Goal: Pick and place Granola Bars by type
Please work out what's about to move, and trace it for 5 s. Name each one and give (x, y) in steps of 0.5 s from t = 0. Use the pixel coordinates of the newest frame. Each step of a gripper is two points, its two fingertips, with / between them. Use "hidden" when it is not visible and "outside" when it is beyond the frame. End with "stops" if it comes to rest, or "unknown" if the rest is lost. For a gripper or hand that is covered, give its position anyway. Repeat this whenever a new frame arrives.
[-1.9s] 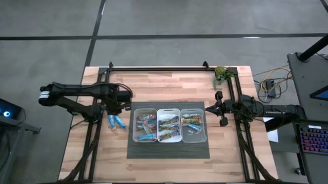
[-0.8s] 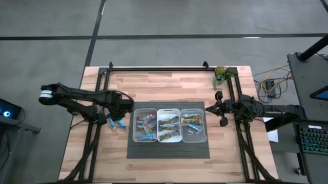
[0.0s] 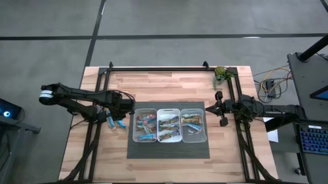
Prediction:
robot's left gripper: (123, 119)/(123, 119) (122, 119)/(123, 119) (119, 121)/(125, 120) (119, 123)/(125, 121) (120, 124)/(126, 122) (119, 125)/(125, 122) (121, 124)/(126, 121) (122, 124)/(126, 121) (124, 123)/(126, 122) (124, 123)/(126, 123) (122, 123)/(123, 122)

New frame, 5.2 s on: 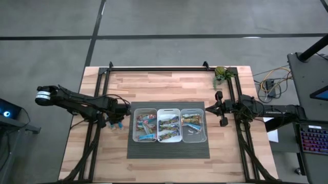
blue-wrapped granola bar: (118, 121) (122, 118) (126, 113) (133, 104) (147, 102) (164, 100) (174, 104) (183, 110) (192, 117) (196, 121) (195, 122)
robot's left gripper: (121, 122)/(123, 121) (125, 119)/(126, 118) (129, 114)/(130, 113) (136, 104)/(137, 103) (148, 101)/(149, 101) (165, 100)/(167, 101) (172, 104)/(173, 105) (183, 111)/(183, 112) (196, 119)/(196, 120) (199, 122)/(200, 123) (197, 124)/(198, 125)

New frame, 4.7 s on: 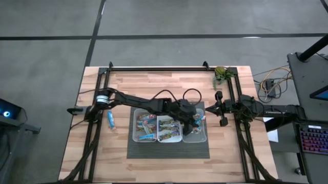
blue-wrapped granola bar: (197, 122) (194, 122) (194, 121) (194, 133) stops
robot's left gripper: (199, 123)/(199, 124) (195, 125)/(195, 126) (194, 124)/(196, 125) (191, 124)/(194, 126) (193, 125)/(193, 125) (180, 120)/(180, 120) (162, 115)/(162, 115) (150, 117)/(150, 117) (136, 116)/(136, 116) (123, 114)/(124, 114) (111, 115)/(118, 114)

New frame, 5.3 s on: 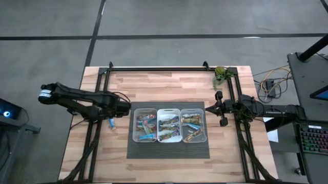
robot's left gripper: (110, 117)/(118, 116) (110, 119)/(118, 117) (116, 119)/(124, 119) (119, 119)/(121, 125) (118, 118)/(118, 125) (130, 117)/(136, 118) (125, 120)/(132, 117) (116, 123)/(122, 119) (112, 123)/(118, 120) stops

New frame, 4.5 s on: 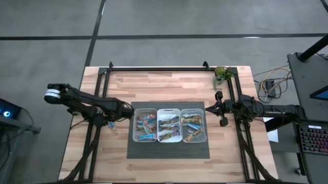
blue-wrapped granola bar: (111, 119) (111, 119) (111, 120) (112, 120) (114, 120) (116, 117) hidden (161, 100) (180, 106) (190, 118) (195, 122)
robot's left gripper: (110, 122)/(117, 119) (111, 122)/(118, 120) (111, 122)/(117, 120) (114, 122)/(117, 120) (116, 121)/(117, 121) (117, 119)/(119, 118) (136, 102)/(138, 101) (163, 100)/(164, 100) (182, 106)/(183, 107) (191, 120)/(192, 121) (196, 122)/(196, 123)

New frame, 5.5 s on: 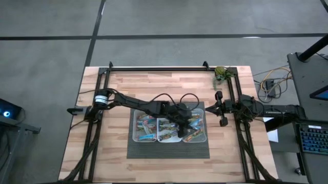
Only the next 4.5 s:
blue-wrapped granola bar: (193, 125) (193, 129) stops
robot's left gripper: (193, 125)/(193, 126) (191, 124)/(191, 129) (189, 120)/(189, 122) (176, 117)/(176, 117) (159, 115)/(159, 115) (147, 114)/(147, 114) (139, 114)/(139, 114) (131, 117)/(131, 117) (129, 117)/(129, 117) (131, 111)/(131, 111)

